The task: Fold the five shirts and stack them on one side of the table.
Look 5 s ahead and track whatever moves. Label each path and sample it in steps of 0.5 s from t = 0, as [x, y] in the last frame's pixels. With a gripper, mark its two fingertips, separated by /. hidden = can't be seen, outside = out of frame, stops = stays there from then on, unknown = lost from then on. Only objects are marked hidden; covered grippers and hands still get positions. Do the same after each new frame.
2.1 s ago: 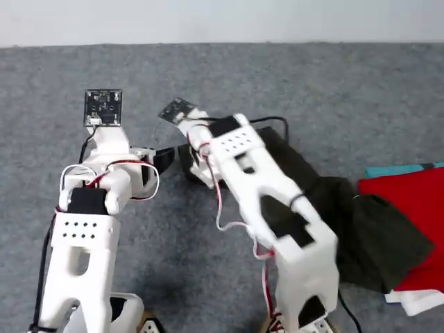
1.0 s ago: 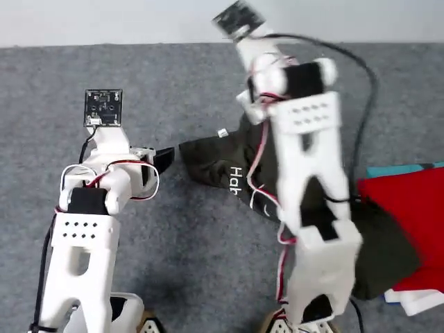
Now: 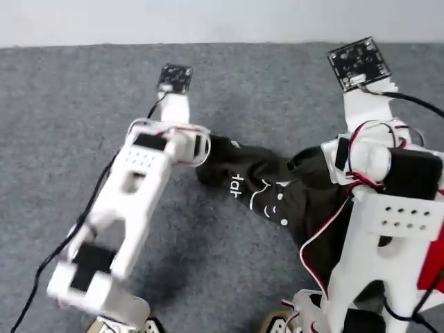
dark olive printed T-shirt: [316, 204] [316, 204] [316, 204] [312, 201] [284, 166] [241, 111] [223, 65] [222, 70] [219, 95] [202, 142] [211, 179]
left gripper: [195, 141]/[220, 139] [207, 141]/[236, 144] [224, 146]/[230, 148] [205, 133]/[210, 134] [168, 81]/[174, 82] [143, 24]/[150, 24] [124, 0]/[131, 0] [120, 0]/[127, 0] [96, 12]/[104, 12] [75, 39]/[84, 39] [88, 113]/[97, 114]
right gripper: [342, 153]/[350, 151] [342, 153]/[350, 151] [342, 153]/[350, 151] [342, 153]/[350, 151] [319, 87]/[327, 84] [294, 24]/[303, 23] [318, 0]/[327, 0] [326, 0]/[335, 0] [328, 48]/[336, 44] [314, 155]/[321, 150] [309, 193]/[317, 188]

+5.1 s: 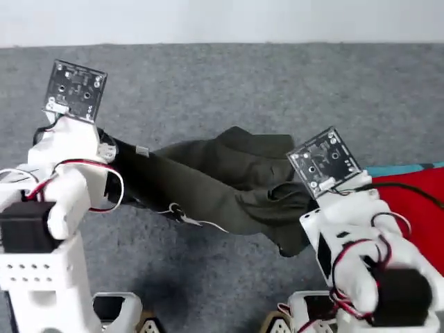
dark olive printed T-shirt: [214, 186] [219, 170] [226, 182] [238, 186] [229, 152] [226, 166] [240, 193] [236, 199] [230, 204] [226, 210] [221, 213]
left gripper: [92, 130]/[101, 131] [61, 110]/[70, 112] [38, 117]/[50, 118] [47, 115]/[59, 115] [65, 78]/[73, 79] [85, 98]/[93, 98] [116, 156]/[123, 158] [125, 192]/[133, 195] [124, 218]/[131, 220] [109, 211]/[124, 213] [95, 190]/[114, 194]
right gripper: [309, 196]/[316, 191] [361, 157]/[375, 153] [386, 115]/[400, 110] [384, 56]/[398, 51] [326, 9]/[337, 8] [292, 60]/[300, 57] [295, 116]/[303, 113] [294, 180]/[301, 176] [293, 223]/[301, 220] [302, 228]/[316, 220] [306, 220]/[325, 209]

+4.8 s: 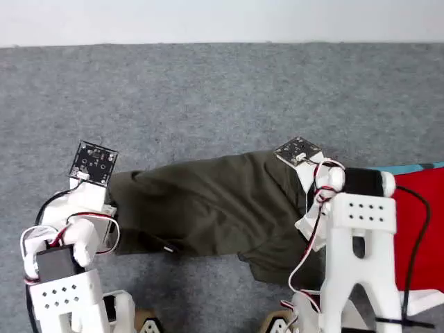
dark olive printed T-shirt: [224, 212] [217, 214] [217, 214] [217, 214] [217, 214] [214, 211] [214, 211] [214, 211] [216, 205] [218, 201] [218, 199]
left gripper: [96, 200]/[115, 203] [95, 179]/[113, 182] [94, 178]/[116, 180] [97, 207]/[120, 209] [102, 213]/[110, 214] [101, 168]/[108, 166] [114, 156]/[134, 155] [123, 177]/[131, 176] [119, 165]/[126, 165] [119, 174]/[127, 173] [121, 171]/[128, 170]
right gripper: [306, 226]/[325, 216] [307, 213]/[325, 202] [307, 212]/[325, 201] [307, 212]/[325, 201] [307, 212]/[325, 201] [307, 212]/[325, 201] [307, 202]/[324, 193] [277, 176]/[287, 171] [292, 151]/[300, 148] [302, 144]/[309, 142] [302, 146]/[309, 144]

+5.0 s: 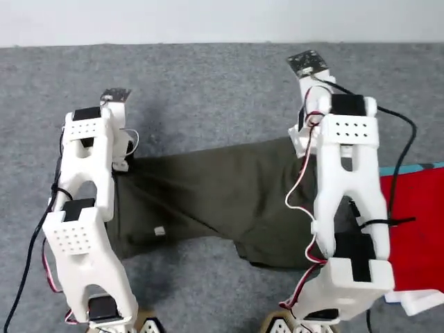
dark olive printed T-shirt: [218, 199] [219, 199] [219, 199] [219, 199] [218, 197] [215, 194] [211, 192] [208, 190] stops
left gripper: [121, 171]/[128, 170] [119, 168]/[126, 168] [115, 170]/[122, 169] [113, 171]/[120, 170] [113, 173]/[120, 172] [114, 174]/[121, 172] [114, 173]/[121, 172] [114, 173]/[121, 172] [100, 164]/[116, 166] [87, 195]/[103, 194] [92, 183]/[116, 184]
right gripper: [302, 146]/[309, 144] [289, 200]/[303, 187] [289, 251]/[298, 229] [287, 271]/[291, 256] [286, 262]/[289, 255] [282, 240]/[286, 234] [276, 212]/[280, 206] [270, 185]/[275, 179] [268, 166]/[278, 156] [275, 168]/[283, 160] [271, 187]/[277, 180]

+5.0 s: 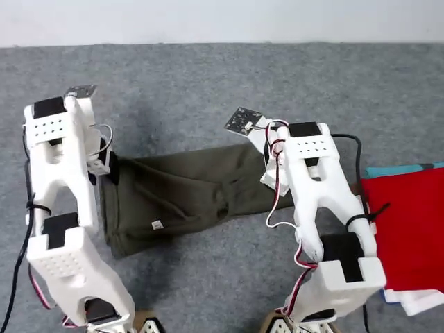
dark olive printed T-shirt: [206, 189] [206, 189] [206, 187] [213, 185] [250, 179] [256, 179] [262, 178] [263, 179] [263, 180] [265, 181] [268, 185]
left gripper: [92, 183]/[116, 184] [101, 207]/[134, 203] [114, 210]/[123, 211] [132, 196]/[140, 196] [236, 153]/[243, 155] [267, 152]/[275, 156] [299, 151]/[307, 157] [248, 150]/[255, 154] [218, 150]/[225, 153] stops
right gripper: [271, 187]/[277, 180] [271, 187]/[277, 180] [271, 196]/[278, 189] [298, 195]/[305, 188] [327, 210]/[335, 206] [338, 211]/[346, 208] [349, 211]/[358, 209] [289, 191]/[298, 186] [250, 167]/[258, 161] [268, 167]/[276, 162] [306, 188]/[314, 185]

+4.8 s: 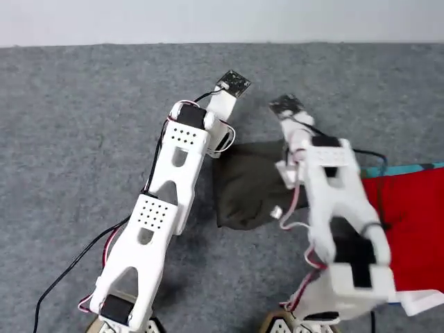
dark olive printed T-shirt: [266, 182] [271, 188] [270, 188] [269, 187] [267, 187] [268, 185] [296, 182] [383, 201] [417, 232] [417, 236] [417, 237]
left gripper: [218, 151]/[224, 153] [218, 151]/[224, 153] [221, 121]/[229, 124] [220, 105]/[229, 107] [218, 94]/[226, 96] [217, 85]/[225, 87] [218, 86]/[226, 88] [221, 87]/[230, 89] [221, 87]/[230, 89] [221, 79]/[230, 82] [192, 137]/[210, 144]
right gripper: [291, 176]/[300, 172] [327, 207]/[335, 204] [306, 170]/[325, 163] [291, 162]/[307, 155] [278, 162]/[289, 157] [274, 159]/[282, 156] [326, 149]/[333, 148] [420, 171]/[427, 175] outside outside outside

